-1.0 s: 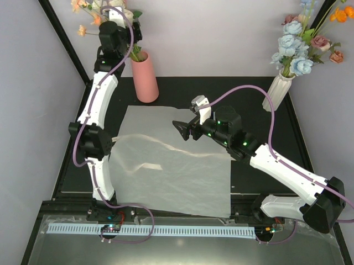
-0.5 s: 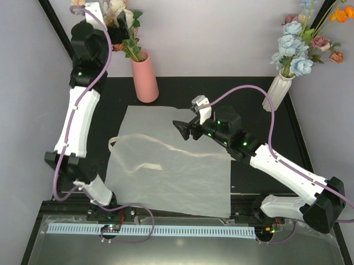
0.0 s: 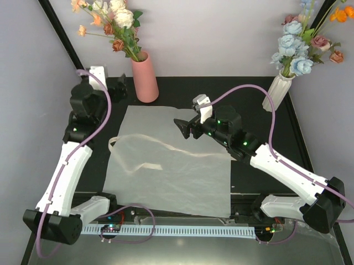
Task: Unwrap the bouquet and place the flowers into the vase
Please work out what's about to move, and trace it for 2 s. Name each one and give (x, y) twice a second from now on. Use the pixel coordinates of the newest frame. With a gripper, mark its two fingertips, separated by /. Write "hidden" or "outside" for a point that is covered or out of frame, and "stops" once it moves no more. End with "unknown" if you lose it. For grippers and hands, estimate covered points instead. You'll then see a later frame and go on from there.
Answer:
robot's left gripper: (99, 75)/(124, 76) (112, 121)/(133, 124) (113, 125)/(134, 128) (109, 123)/(130, 124) (107, 119)/(127, 120)
robot's right gripper: (175, 120)/(192, 107) (178, 115)/(198, 104) (211, 119)/(232, 113) (237, 119)/(260, 118) (246, 121)/(267, 122)

